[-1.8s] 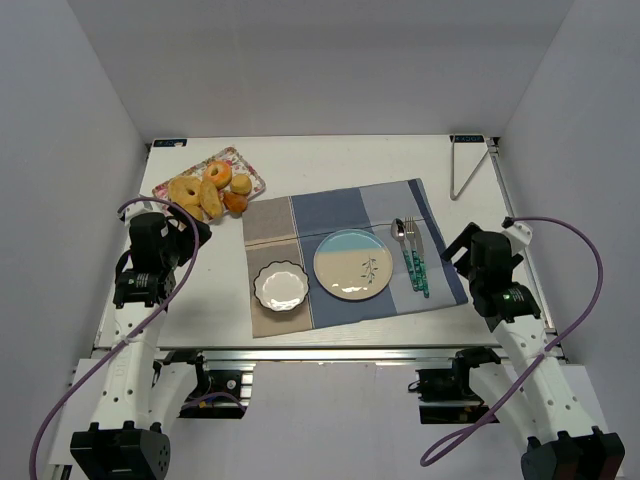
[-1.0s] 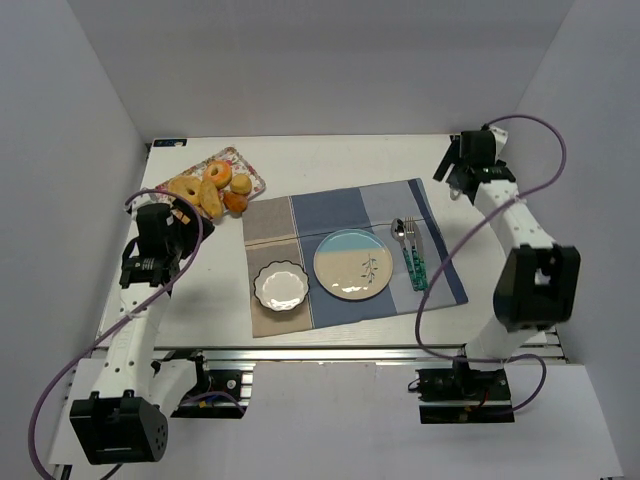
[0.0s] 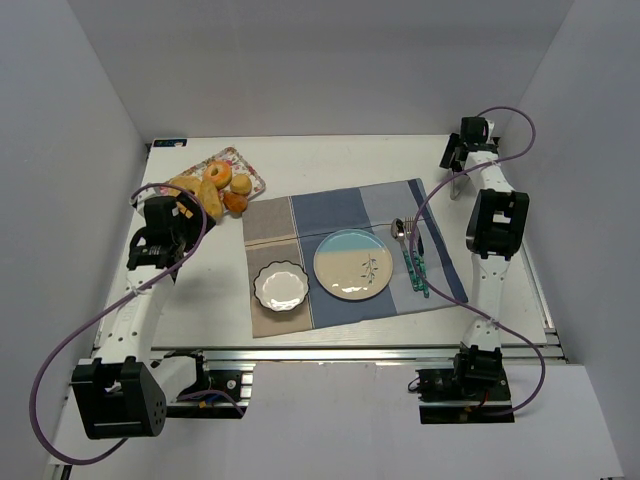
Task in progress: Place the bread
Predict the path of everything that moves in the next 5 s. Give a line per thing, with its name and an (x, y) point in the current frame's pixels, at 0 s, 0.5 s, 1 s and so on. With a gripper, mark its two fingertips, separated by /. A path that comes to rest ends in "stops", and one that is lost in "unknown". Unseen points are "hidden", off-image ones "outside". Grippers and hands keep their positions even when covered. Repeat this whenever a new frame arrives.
metal tongs: (465, 168) (465, 168) (461, 167) (397, 177) (346, 193) (339, 192) (338, 189) (341, 187) (350, 187) (354, 200) (357, 205)
robot's left gripper: (186, 240)/(209, 218) (183, 239)/(206, 218) (197, 231)/(221, 213) (275, 223)/(292, 220) (314, 226)/(325, 231) (332, 233)/(336, 244) (358, 237)/(363, 250) (364, 243)/(366, 246) (356, 256)/(357, 258) (350, 254)/(360, 269) (359, 234)/(371, 251)
robot's right gripper: (452, 167)/(477, 174) (453, 168)/(474, 176) (454, 175)/(464, 179) (420, 159)/(428, 162) (348, 208)/(352, 208) (337, 206)/(341, 207) (336, 200)/(342, 202) (337, 199)/(343, 199) (343, 195)/(354, 192) (349, 200)/(350, 199) (352, 206)/(353, 206)

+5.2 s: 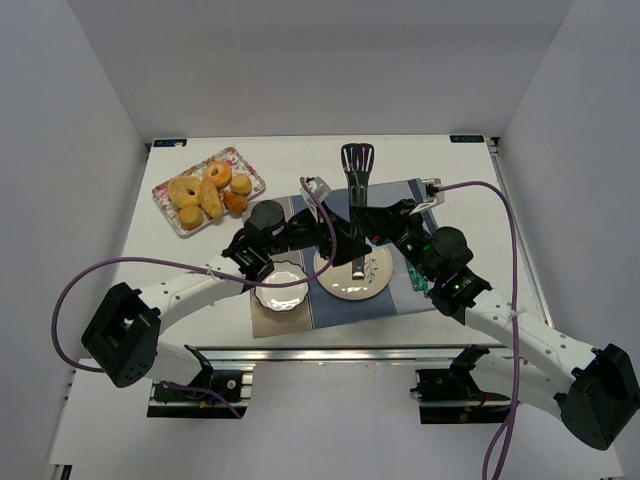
metal tongs: (358, 205) (358, 210) (355, 207) (356, 208) (339, 211) (271, 221) (257, 218) (232, 206) (219, 200) (218, 206) (224, 211)
robot's left gripper: (360, 230)/(372, 248) (366, 236)/(373, 248) (365, 236)/(369, 241) (366, 238)/(368, 241) (344, 239)/(349, 240) (257, 247)/(271, 245) (242, 244)/(256, 243) (215, 217)/(231, 212) (210, 223)/(228, 218) (212, 227)/(227, 223) (217, 226)/(227, 223)
robot's right gripper: (352, 206)/(353, 206) (352, 211)/(353, 211) (348, 208)/(351, 207) (347, 208)/(356, 207) (379, 201)/(403, 207) (413, 222)/(444, 234) (413, 226)/(446, 236) (407, 227)/(441, 235) (413, 224)/(446, 233) stops

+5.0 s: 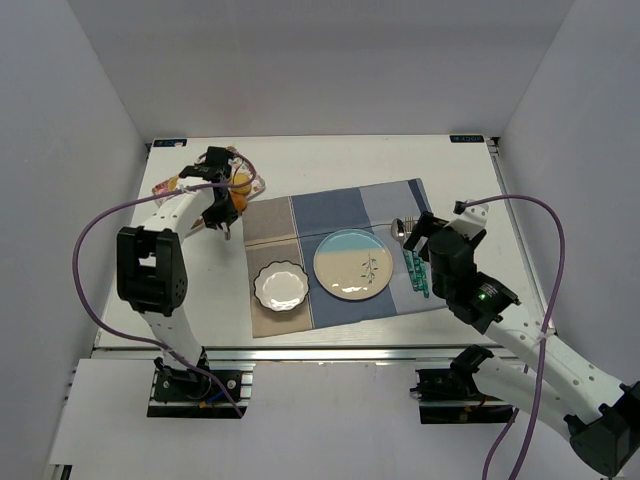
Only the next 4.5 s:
metal tongs: (219, 211) (270, 212) (325, 241) (349, 266) (347, 273) (340, 275) (307, 265) (253, 257) (222, 262) (217, 270)
oblong bread roll: hidden (308, 182) (343, 219) (367, 250) (366, 258) (366, 262) (369, 257) stops
robot's left gripper: (216, 227)/(227, 224) (223, 205)/(234, 201) (328, 264)/(338, 266) (337, 284)/(347, 286) (336, 289)/(348, 292) (329, 288)/(346, 293) (311, 268)/(330, 272) (237, 262)/(257, 257) (209, 288)/(234, 279) (212, 288)/(241, 275)
robot's right gripper: (415, 226)/(449, 235) (414, 225)/(447, 236) (431, 234)/(461, 250) (433, 240)/(463, 256) (434, 240)/(464, 256) (434, 242)/(464, 258) (435, 242)/(465, 258) (433, 243)/(464, 259) (429, 244)/(460, 259) (427, 244)/(458, 258)

